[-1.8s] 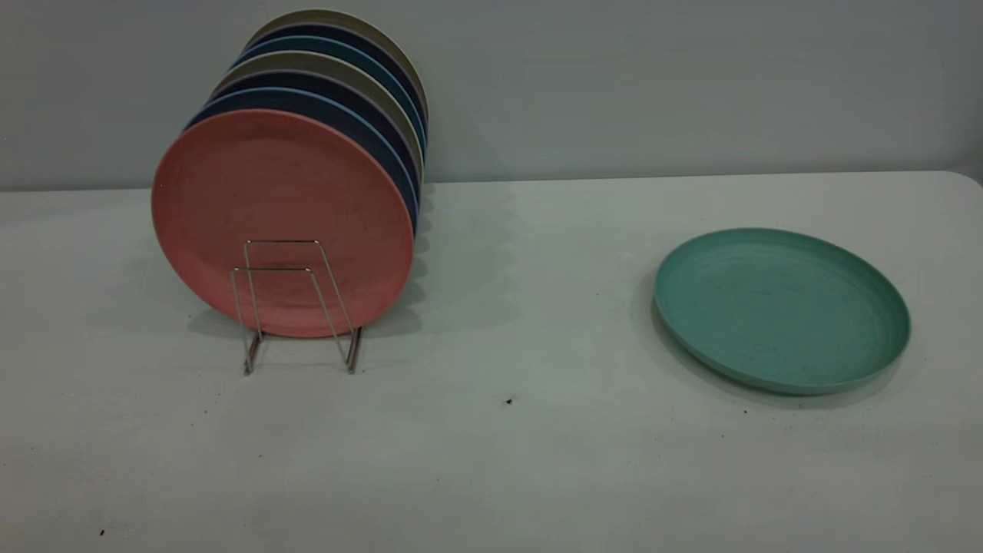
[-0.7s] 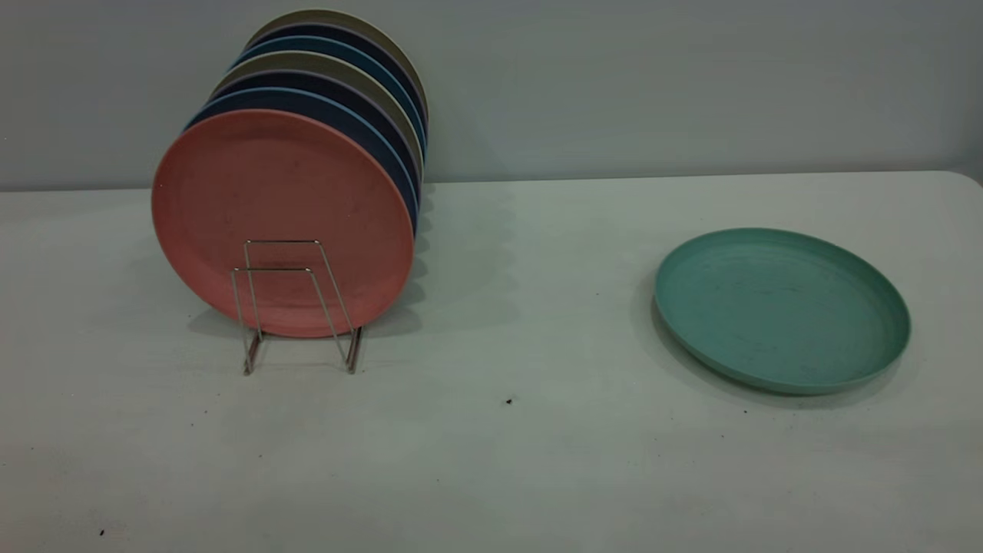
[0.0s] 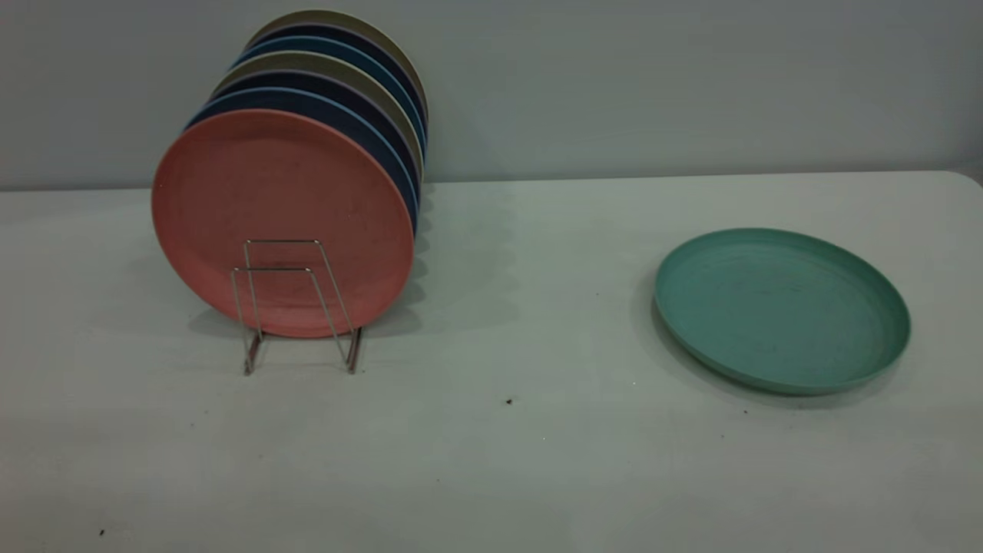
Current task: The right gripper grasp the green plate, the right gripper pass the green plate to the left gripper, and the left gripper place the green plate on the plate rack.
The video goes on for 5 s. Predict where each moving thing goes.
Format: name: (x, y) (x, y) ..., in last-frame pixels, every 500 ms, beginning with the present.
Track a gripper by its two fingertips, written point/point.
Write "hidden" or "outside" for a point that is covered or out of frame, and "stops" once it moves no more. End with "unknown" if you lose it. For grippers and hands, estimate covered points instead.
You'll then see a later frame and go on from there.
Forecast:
green plate: (782, 310) (782, 310) (782, 310) (782, 310) (782, 310) (782, 310) (780, 310) (757, 304) (653, 280) (605, 299) (571, 300)
robot's left gripper: outside outside outside/(58, 89) (335, 202)/(394, 206) (444, 260)/(504, 263) (444, 271)/(505, 275) (444, 277)/(505, 280) (446, 274)/(507, 276) (460, 280)/(522, 273) (471, 298)/(512, 292) (488, 288)/(499, 286)
robot's right gripper: outside outside (931, 196)/outside (856, 250)/(909, 261) (895, 275)/(938, 298) (880, 297)/(919, 321) (853, 309)/(885, 333) (854, 319)/(855, 320) (748, 293)/(749, 294) (670, 304)/(670, 305) (659, 284)/(672, 302)

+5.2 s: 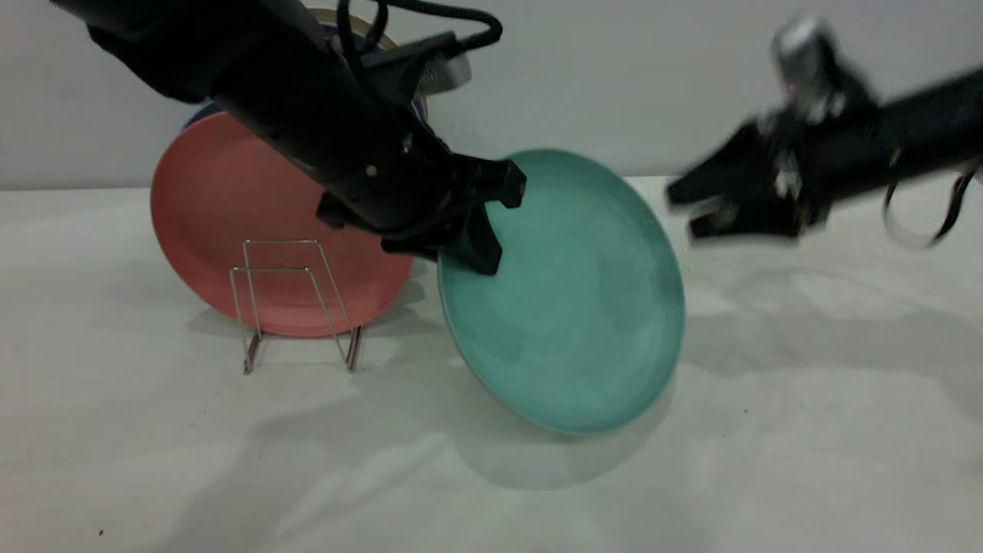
green plate: (561, 290) (405, 171) (180, 84) (164, 99) (189, 124) (216, 164) (231, 197) (254, 230) (270, 249) stops
robot's left gripper: (482, 261)/(493, 260) (349, 106)/(356, 111) outside outside (171, 31)/(169, 43) (192, 79)/(191, 91) (209, 122)/(208, 133) (213, 117)/(209, 149) (206, 95)/(206, 141) outside outside
robot's right gripper: (674, 197)/(693, 230) (806, 30)/(826, 53) (924, 108)/(942, 127) outside outside outside outside outside outside outside outside

